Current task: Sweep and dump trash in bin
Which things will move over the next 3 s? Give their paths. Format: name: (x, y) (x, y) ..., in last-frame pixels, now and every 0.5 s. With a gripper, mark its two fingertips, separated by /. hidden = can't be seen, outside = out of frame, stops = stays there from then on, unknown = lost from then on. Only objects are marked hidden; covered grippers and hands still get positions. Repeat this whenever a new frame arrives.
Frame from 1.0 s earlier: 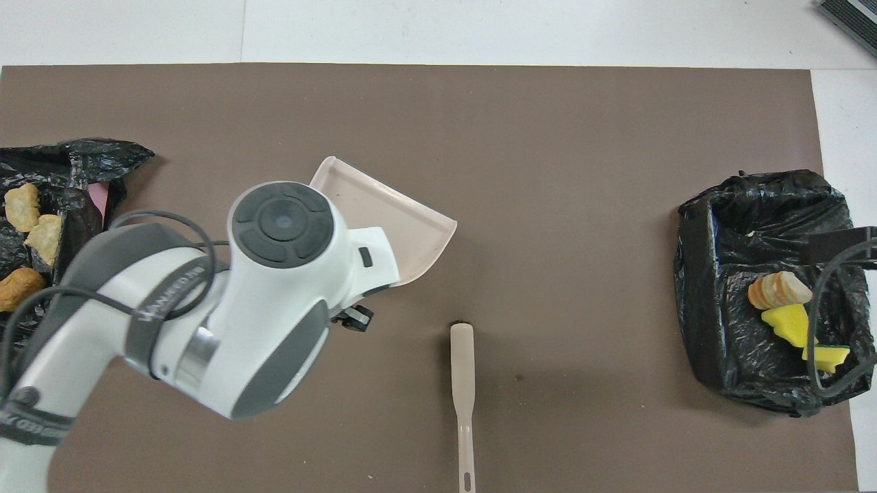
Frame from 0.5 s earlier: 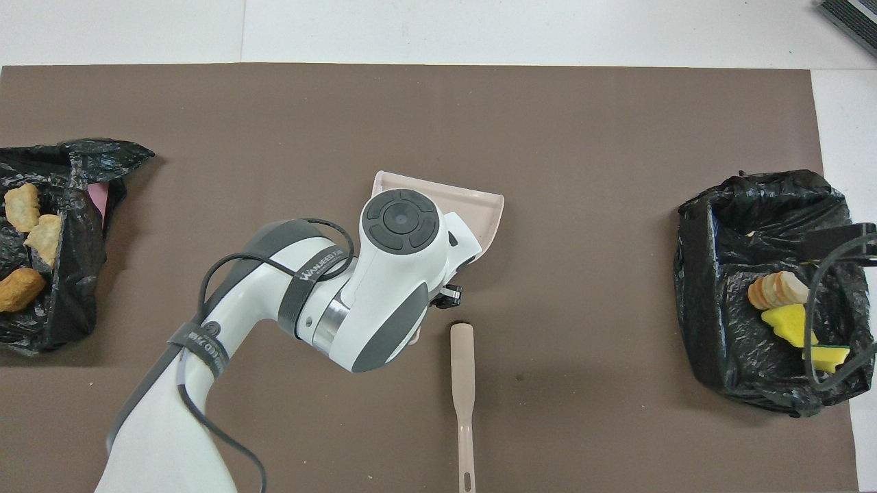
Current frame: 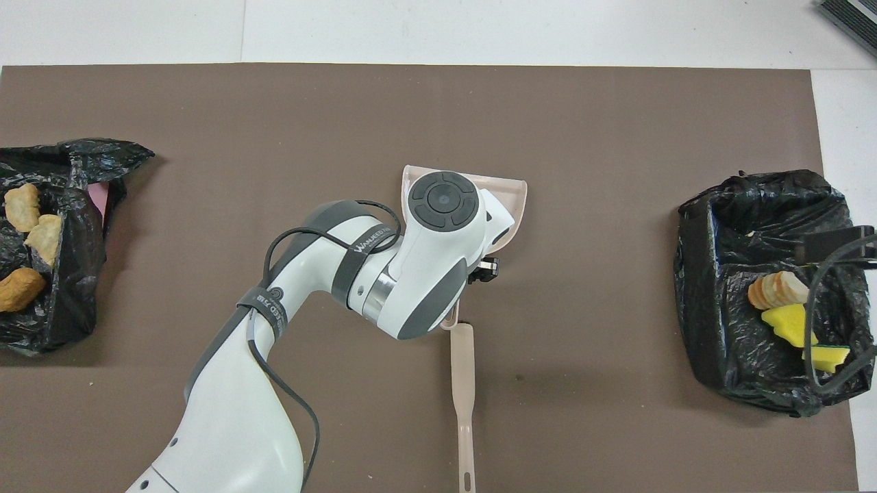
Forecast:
robot's left gripper: (470, 275)/(437, 271) (411, 221)/(359, 219) (315, 179)/(263, 180) (220, 172)/(165, 164) (140, 178)/(74, 173) (88, 211)/(12, 207) (78, 239)/outside

